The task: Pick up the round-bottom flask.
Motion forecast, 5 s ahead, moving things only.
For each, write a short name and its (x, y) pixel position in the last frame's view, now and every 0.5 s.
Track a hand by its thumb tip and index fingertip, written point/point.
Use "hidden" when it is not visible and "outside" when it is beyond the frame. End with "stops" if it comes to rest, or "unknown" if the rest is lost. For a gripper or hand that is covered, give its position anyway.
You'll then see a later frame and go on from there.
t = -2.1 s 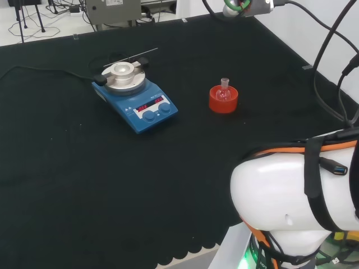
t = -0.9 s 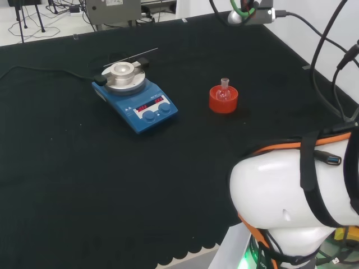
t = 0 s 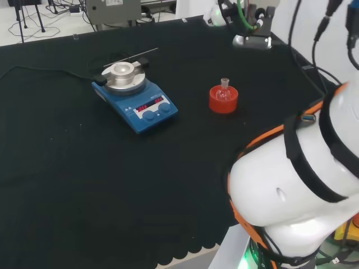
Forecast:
white robot hand: (211, 22)/(205, 18) (219, 41)/(214, 37) (225, 48)/(221, 43) (221, 70)/(217, 66) (221, 76)/(216, 73) (222, 82)/(218, 79) (224, 87)/(219, 84) (224, 88)/(220, 86) stops

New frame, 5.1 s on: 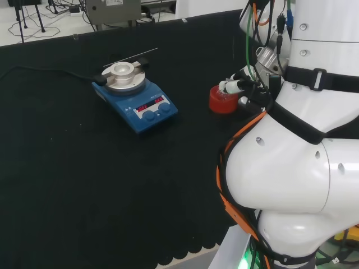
white robot hand: (226, 89)/(220, 86) (224, 88)/(219, 85) (223, 87)/(218, 85) (225, 88)/(220, 85) (224, 89)/(220, 85) (220, 89)/(215, 85) (217, 88)/(211, 85) (217, 86)/(211, 84) (216, 88)/(210, 86) (215, 91)/(209, 89) (216, 92)/(210, 89)

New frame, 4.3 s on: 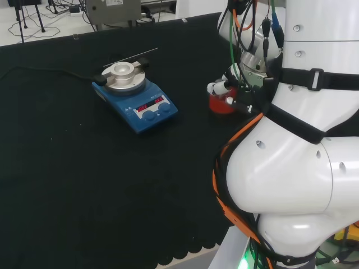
white robot hand: (215, 91)/(209, 89) (216, 91)/(209, 89) (216, 92)/(210, 89) (219, 89)/(213, 86) (223, 87)/(219, 83) (220, 88)/(214, 85) (214, 92)/(208, 90) (211, 95)/(205, 92) stops

